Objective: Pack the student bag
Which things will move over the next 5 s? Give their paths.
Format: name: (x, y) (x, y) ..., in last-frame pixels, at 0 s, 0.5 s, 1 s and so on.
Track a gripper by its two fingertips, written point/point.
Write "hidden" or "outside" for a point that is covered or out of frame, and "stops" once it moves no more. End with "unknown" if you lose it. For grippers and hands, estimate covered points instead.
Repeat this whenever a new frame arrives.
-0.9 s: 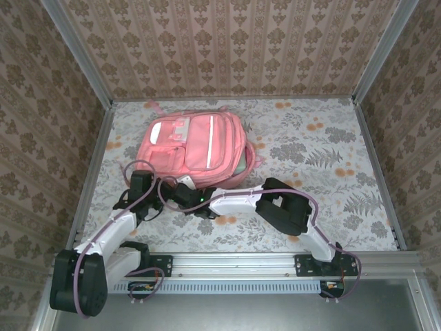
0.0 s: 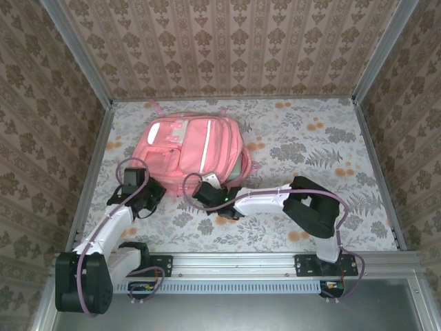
pink backpack: (191, 153) (188, 154) (189, 146) (189, 146) (189, 146) (187, 146) (179, 150) (180, 150) (197, 152) stops
pale green book: (224, 162) hidden (214, 161) (214, 161) (214, 161) (212, 162) hidden hidden hidden hidden hidden
robot's left gripper: (162, 191)/(162, 191) (150, 184)/(150, 184) (143, 164)/(148, 157) (167, 191)/(173, 182) (180, 190)/(183, 185) (173, 186)/(173, 186) (163, 185)/(163, 185) (152, 180)/(152, 180) (145, 170)/(149, 165) (163, 198)/(168, 189) (170, 189)/(170, 189)
robot's right gripper: (213, 197)/(214, 196) (226, 193)/(227, 193) (203, 195)/(203, 195) (199, 198)/(199, 198) (199, 198)/(199, 198) (205, 196)/(206, 195) (224, 176)/(224, 176) (210, 189)/(211, 189) (188, 204)/(188, 204) stops

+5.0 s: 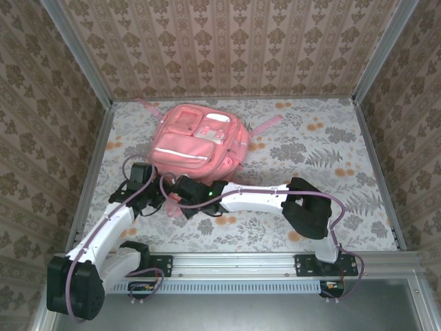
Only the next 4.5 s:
robot's left gripper: (170, 189)/(170, 189) (169, 189)/(169, 189) (162, 188)/(162, 188) (170, 187)/(170, 187) (198, 189)/(207, 186) (175, 153)/(201, 150) (120, 165)/(144, 159) (129, 156)/(153, 154) (133, 157)/(157, 157) (133, 155)/(157, 155)
robot's right gripper: (187, 203)/(187, 202) (213, 189)/(214, 189) (241, 170)/(242, 170) (247, 162)/(257, 161) (263, 135)/(285, 135) (285, 134)/(311, 138) (297, 149)/(323, 151) (299, 152)/(323, 154) stops

